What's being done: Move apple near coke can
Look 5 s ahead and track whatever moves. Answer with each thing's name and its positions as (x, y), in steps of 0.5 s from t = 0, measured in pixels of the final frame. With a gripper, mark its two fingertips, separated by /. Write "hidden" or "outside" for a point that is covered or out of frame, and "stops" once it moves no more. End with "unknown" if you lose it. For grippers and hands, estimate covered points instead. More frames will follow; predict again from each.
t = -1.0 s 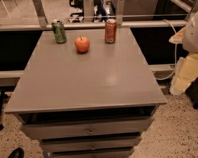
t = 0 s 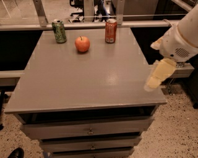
red apple: (82, 44) (82, 44) (82, 44) (82, 44) (82, 44) (82, 44) (82, 44) (82, 44) (82, 44) (92, 44) (101, 43)
robot gripper: (148, 89)/(152, 46) (122, 80)/(133, 44) (110, 73)/(125, 40) (107, 72)/(122, 38) (100, 64)/(117, 34) (91, 58)/(109, 33) (84, 55)/(100, 34) (79, 53)/(91, 36) (75, 52)/(83, 39) (84, 51)/(91, 39) (94, 49)/(99, 40)

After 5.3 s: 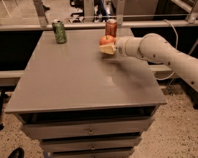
red apple: (108, 43) (114, 38) (121, 33) (126, 30) (127, 31) (129, 33) (128, 35) (125, 36) (124, 36) stops
robot gripper: (101, 48)/(104, 40) (107, 44)/(111, 35) (113, 39)/(117, 31) (118, 36)/(122, 28) (120, 37)/(123, 29) (122, 37)/(124, 30) (122, 39)/(123, 32) (119, 40)/(121, 33) (118, 40)/(120, 33) (117, 42)/(120, 33) (115, 44)/(121, 32)

